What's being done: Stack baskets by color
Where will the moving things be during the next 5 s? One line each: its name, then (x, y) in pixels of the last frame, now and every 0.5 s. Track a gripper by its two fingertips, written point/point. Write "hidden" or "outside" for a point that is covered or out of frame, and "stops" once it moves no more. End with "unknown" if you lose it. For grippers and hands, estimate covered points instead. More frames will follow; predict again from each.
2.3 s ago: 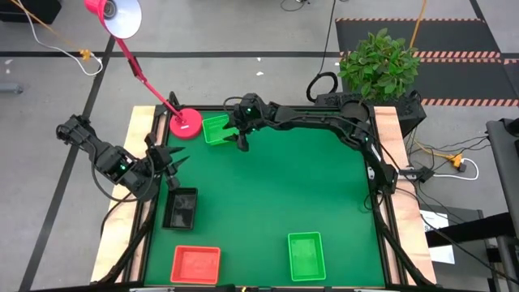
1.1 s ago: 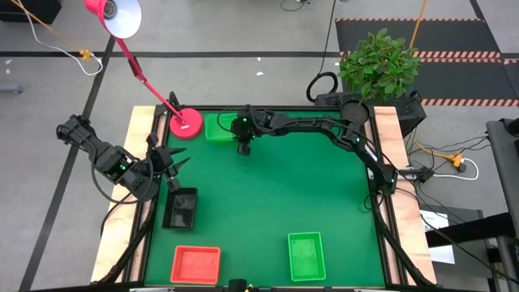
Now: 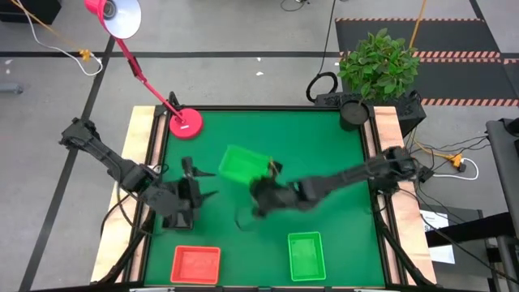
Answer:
green plastic basket: (245, 165) (255, 199) (256, 210) (255, 225) (258, 225) (261, 225) (287, 243) (309, 257) (309, 252) stops
robot's left gripper: (215, 174)/(217, 189) (246, 200)/(244, 213) (244, 218)/(243, 219) (239, 234)/(239, 235) (237, 236)/(236, 237) (244, 230)/(241, 236) (240, 226)/(233, 244) (237, 224)/(232, 238) (239, 219)/(235, 232) stops
robot's right gripper: (249, 180)/(249, 180) (261, 216)/(261, 216) (259, 232)/(260, 224) (274, 261)/(271, 246) (265, 246)/(263, 237) (267, 245)/(267, 244) (287, 265)/(287, 265) (312, 283)/(311, 283) (307, 276)/(307, 275) (304, 275)/(304, 272) (302, 281)/(302, 272)

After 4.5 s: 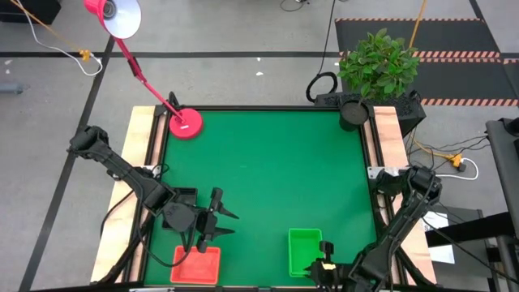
robot's left gripper: (239, 219)/(235, 232) (239, 219)/(235, 232) (226, 191)/(226, 204) (225, 181)/(225, 193) (216, 167)/(217, 180) (211, 181)/(211, 183) (206, 190)/(206, 191) (204, 191)/(204, 192) (200, 191)/(200, 191) (199, 192)/(199, 192) (200, 181)/(200, 181)
robot's right gripper: (304, 276)/(304, 272) (301, 280)/(301, 271) (281, 243)/(282, 234) (279, 219)/(280, 211) (289, 195)/(289, 195) (302, 179)/(302, 178) (308, 178)/(308, 178) (312, 180)/(312, 180) (314, 179)/(314, 179) (315, 179)/(315, 179) (319, 176)/(319, 176)

